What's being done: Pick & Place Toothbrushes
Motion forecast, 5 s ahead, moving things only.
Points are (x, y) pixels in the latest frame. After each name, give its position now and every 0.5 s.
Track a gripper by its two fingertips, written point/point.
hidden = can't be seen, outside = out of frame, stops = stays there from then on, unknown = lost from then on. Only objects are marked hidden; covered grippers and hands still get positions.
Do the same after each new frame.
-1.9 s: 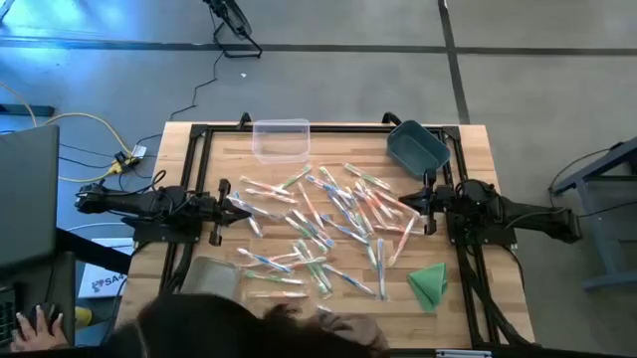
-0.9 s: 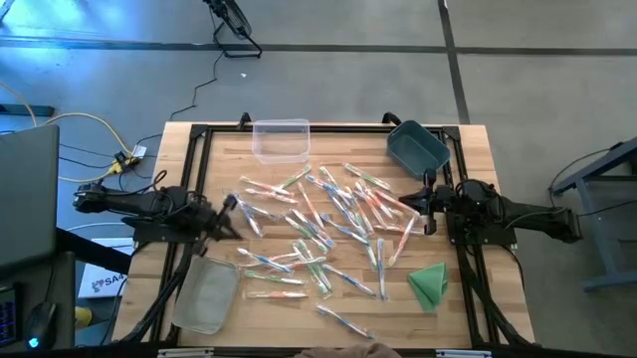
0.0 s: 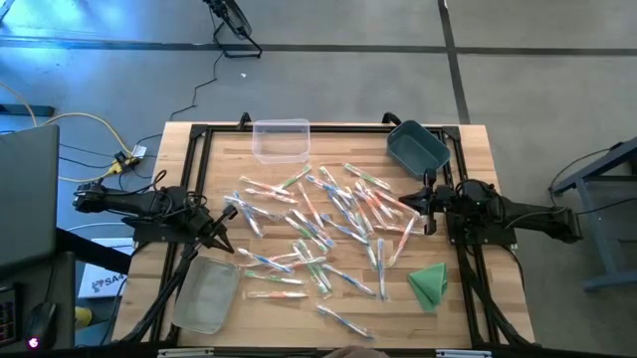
robot's left gripper: (233, 255)/(233, 255) (233, 255)/(233, 255) (233, 255)/(233, 255) (243, 240)/(243, 240) (253, 206)/(253, 206) stops
robot's right gripper: (398, 200)/(398, 200) (398, 200)/(398, 200) (398, 200)/(398, 200) (398, 200)/(398, 200) (398, 198)/(398, 198) (403, 175)/(403, 175) (395, 179)/(395, 179) (396, 174)/(396, 174) stops

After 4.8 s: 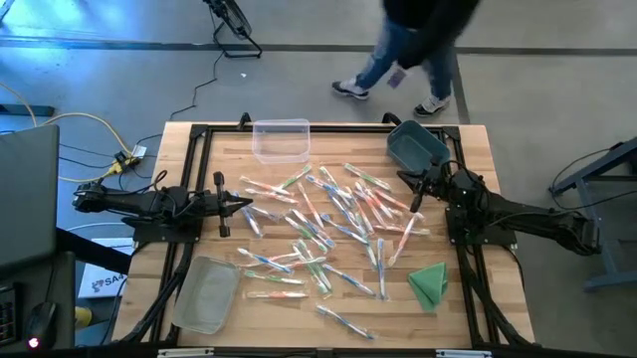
robot's right gripper: (395, 174)/(396, 173) (395, 173)/(396, 173) (396, 173)/(396, 173) (394, 177)/(394, 177) (395, 171)/(395, 171) (385, 167)/(385, 167) (377, 164)/(377, 164) (373, 171)/(373, 171) (372, 171)/(372, 171) (374, 170)/(374, 170) (377, 166)/(377, 166)

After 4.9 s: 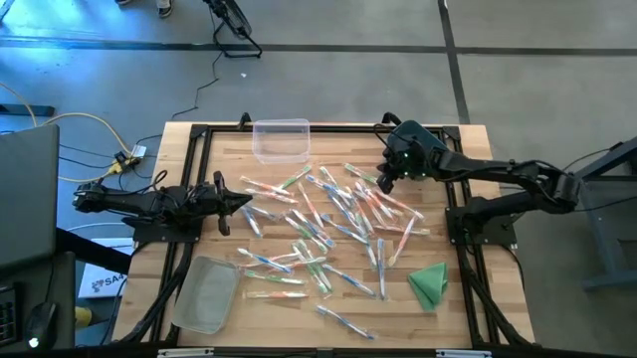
green wrapped toothbrush: (367, 176) (367, 176) (367, 176) (367, 176) (367, 176) (367, 176) (367, 176) (367, 176) (367, 174) (367, 170) (368, 156)
robot's right gripper: (376, 167)/(376, 167) (376, 166)/(376, 166) (370, 170)/(374, 166) (364, 181)/(367, 176) (368, 184)/(371, 179) (365, 179)/(368, 175) (370, 177)/(374, 171) (370, 180)/(375, 173) (371, 179)/(373, 176) (371, 175)/(372, 174) (372, 161)/(373, 161)

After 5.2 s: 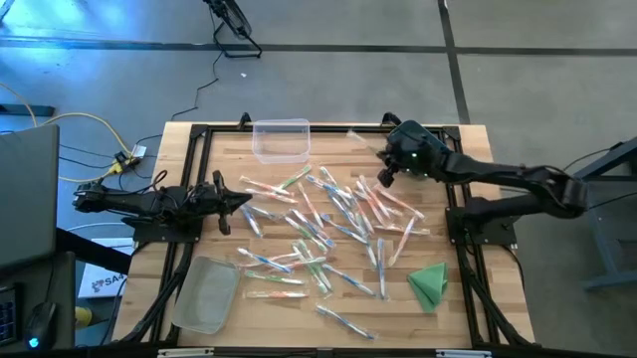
green wrapped toothbrush: (369, 147) (401, 135) (408, 142) (411, 147) stops
robot's right gripper: (378, 153)/(379, 153) (409, 145)/(410, 144) (420, 146)/(421, 146) (422, 150)/(426, 148) (419, 146)/(427, 142) (391, 144)/(395, 140) (380, 172)/(382, 169) (392, 194)/(394, 191) (394, 194)/(395, 191) (394, 194)/(396, 191) (394, 200)/(396, 197)

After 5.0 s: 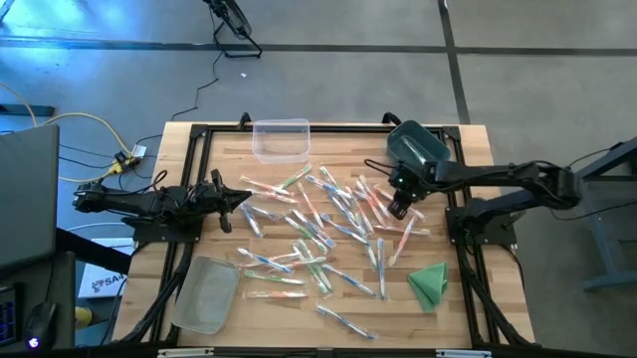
orange wrapped toothbrush: (399, 203) (399, 203) (401, 203) (397, 194) (392, 185) (382, 172) (369, 158) (356, 143) (350, 137) (347, 132) (344, 132)
robot's left gripper: (252, 194)/(252, 194) (252, 194)/(252, 194) (252, 194)/(252, 194) (252, 194)/(252, 194) (249, 188)/(249, 188) (243, 175)/(243, 175) (245, 178)/(245, 178) (243, 175)/(243, 175) (239, 168)/(242, 174) (243, 168)/(245, 172) (255, 161)/(257, 164)
robot's right gripper: (394, 200)/(396, 197) (396, 202)/(398, 199) (396, 204)/(398, 201) (396, 202)/(397, 201) (389, 189)/(390, 188) (380, 168)/(381, 167) (362, 139)/(362, 138) (349, 140)/(350, 138) (348, 136)/(348, 135) (343, 128)/(344, 127) (340, 130)/(341, 129)

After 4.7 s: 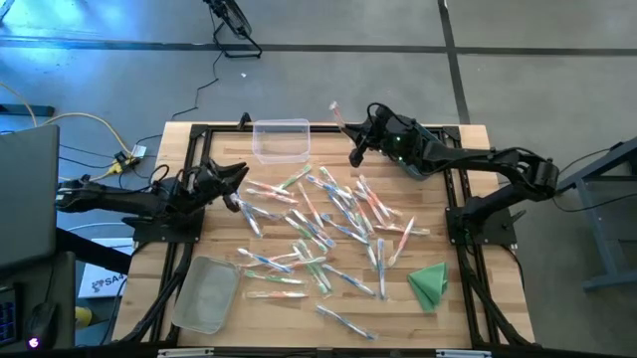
orange wrapped toothbrush: (345, 130) (344, 133) (341, 136) (339, 139) (339, 141) (337, 143) (335, 144) (333, 141) (333, 141) (332, 140) (321, 130)
robot's left gripper: (248, 164)/(251, 168) (257, 154)/(259, 157) (281, 140)/(285, 148) (314, 133)/(317, 141) (329, 131)/(331, 139) (333, 132)/(335, 140) (334, 136)/(335, 139) (334, 135)/(335, 142) (334, 136)/(335, 140) stops
robot's right gripper: (341, 128)/(342, 127) (340, 130)/(340, 129) (337, 135)/(337, 134) (335, 139)/(336, 138) (335, 140)/(336, 138) (334, 144)/(334, 142) (330, 144)/(330, 143) (329, 139)/(329, 137) (329, 139)/(329, 138) (329, 140)/(329, 138) (339, 143)/(348, 125)

